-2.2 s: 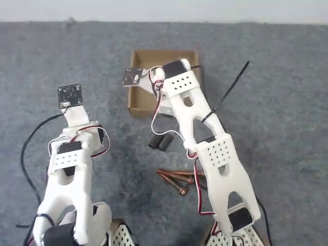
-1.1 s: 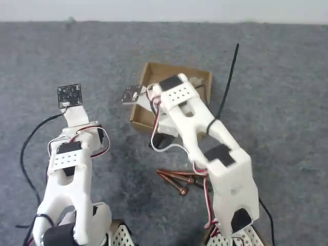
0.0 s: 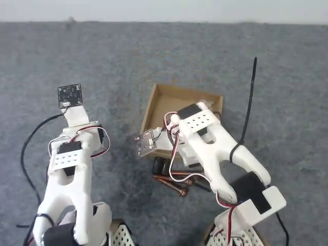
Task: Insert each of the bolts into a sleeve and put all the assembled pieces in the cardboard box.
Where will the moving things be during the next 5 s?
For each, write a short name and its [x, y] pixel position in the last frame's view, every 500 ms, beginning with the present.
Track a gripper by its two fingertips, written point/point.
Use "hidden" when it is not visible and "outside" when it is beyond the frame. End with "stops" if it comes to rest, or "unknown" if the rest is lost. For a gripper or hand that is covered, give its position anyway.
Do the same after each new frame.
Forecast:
left gripper: [91, 139]/[95, 138] [91, 139]/[95, 138] [91, 139]/[95, 138] [91, 139]/[95, 138] [91, 139]/[95, 138] [91, 139]/[95, 138] [91, 139]/[95, 138] [91, 139]/[95, 138] [99, 138]/[103, 138] [137, 138]/[141, 139] [173, 157]/[177, 162]
right gripper: [188, 156]/[187, 151] [190, 151]/[190, 146] [196, 167]/[198, 160] [200, 185]/[202, 175] [201, 191]/[203, 179] [202, 191]/[205, 180] [204, 189]/[207, 180] [217, 182]/[224, 176] [247, 168]/[256, 167] [262, 166]/[271, 168] [263, 165]/[272, 166]

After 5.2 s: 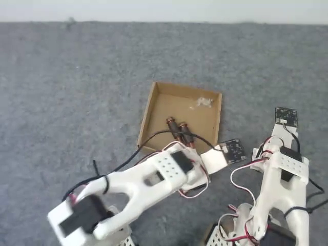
copper bolt with black sleeve: [188, 137] [187, 136] [187, 132] [188, 131] stops
left gripper: [188, 165]/[191, 172] [187, 163]/[191, 173] [190, 159]/[195, 171] [196, 160]/[200, 171] [196, 158]/[200, 167] [193, 156]/[198, 166] [193, 161]/[198, 172] [197, 158]/[202, 170] [199, 160]/[203, 170] [201, 163]/[203, 169] [196, 158]/[198, 162]
right gripper: [263, 164]/[273, 166] [263, 164]/[273, 166] [263, 164]/[273, 166] [263, 164]/[273, 166] [262, 163]/[272, 165] [267, 162]/[276, 164] [277, 163]/[286, 167] stops

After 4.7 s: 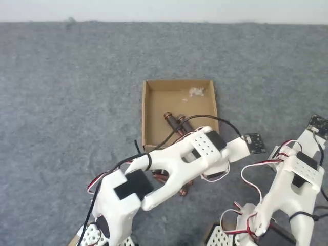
copper bolt: hidden hidden hidden hidden hidden hidden hidden [96, 93] [96, 92] [104, 91] [116, 87]
black sleeve: hidden hidden hidden hidden hidden [268, 89] [228, 71] [188, 97] [171, 125] [171, 128] [171, 129]
left gripper: [201, 164]/[203, 169] [192, 153]/[195, 157] [183, 142]/[187, 146] [174, 132]/[178, 134] [124, 112]/[129, 112] [94, 99]/[99, 98] [93, 97]/[98, 96] [93, 95]/[98, 93] [93, 93]/[98, 91] [101, 90]/[107, 89] [113, 86]/[119, 85]
right gripper: [279, 163]/[288, 168] [278, 160]/[287, 164] [277, 156]/[286, 161] [275, 153]/[284, 157] [273, 124]/[283, 128] [263, 88]/[274, 90] [223, 71]/[234, 71] [182, 97]/[194, 94] [165, 126]/[177, 121] [164, 129]/[177, 124] [165, 130]/[177, 125]

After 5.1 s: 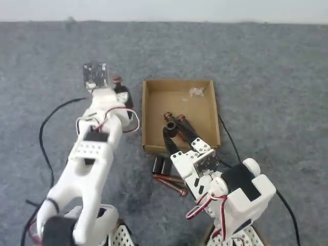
copper bolt: [118, 86] [132, 89] [140, 94] [150, 106] [158, 115] [158, 115] [158, 115] [158, 115] [159, 118] [160, 122] [164, 129]
black sleeve: [171, 129] [171, 129] [171, 129] [171, 133] [169, 135] [167, 137] [165, 138] [165, 137] [165, 137] [166, 136] [167, 136]
left gripper: [115, 85]/[121, 85] [128, 87]/[135, 87] [138, 93]/[144, 93] [148, 105]/[155, 106] [155, 114]/[162, 115] [155, 114]/[162, 115] [155, 114]/[162, 115] [155, 113]/[162, 115] [155, 116]/[163, 118] [156, 119]/[164, 122] [158, 119]/[174, 126]
right gripper: [165, 130]/[177, 125] [165, 130]/[177, 125] [165, 130]/[177, 125] [165, 134]/[177, 129] [162, 136]/[174, 131] [161, 138]/[173, 132] [159, 139]/[170, 133] [159, 139]/[170, 133] [159, 139]/[170, 133] [159, 138]/[171, 132] [161, 137]/[173, 131]

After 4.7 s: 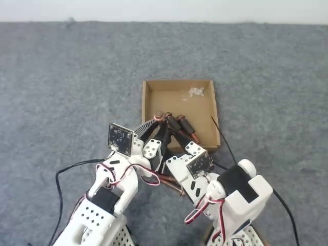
copper bolt: [160, 122] [167, 133] [167, 133] [168, 132] [170, 131] [176, 126] [187, 119] [198, 113] [208, 114] [206, 114] [203, 114]
black sleeve: [166, 136] [168, 136] [168, 136] [168, 135] [170, 133] [176, 127] [187, 121] [198, 114] [208, 114] hidden hidden
left gripper: [156, 119]/[164, 122] [158, 119]/[181, 128] [153, 113]/[171, 118] [129, 103]/[136, 104] [119, 120]/[123, 120] [118, 125]/[122, 125] [119, 127]/[123, 127] stops
right gripper: [160, 137]/[172, 131] [162, 137]/[174, 131] [162, 137]/[174, 130] [162, 136]/[175, 129] [164, 133]/[176, 128] [170, 127]/[183, 122] [181, 120]/[193, 117] [193, 114]/[205, 112] [202, 114]/[214, 112] [201, 114]/[213, 112] [200, 115]/[212, 112]

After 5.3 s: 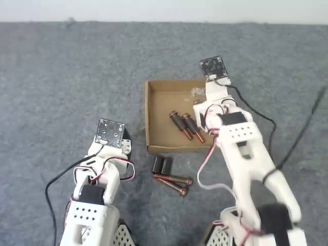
copper bolt: [202, 114] [198, 116] stops
black sleeve: [167, 166] [167, 166] [167, 166] [167, 166] hidden hidden hidden hidden hidden [178, 167] [228, 151]
right gripper: [199, 115]/[211, 112] [185, 143]/[196, 138] [176, 158]/[187, 151] [167, 167]/[179, 158] [163, 166]/[177, 159] [160, 168]/[173, 161] [160, 167]/[172, 161] [160, 166]/[171, 161] [159, 165]/[170, 160] [173, 167]/[183, 163] [223, 150]/[234, 149]

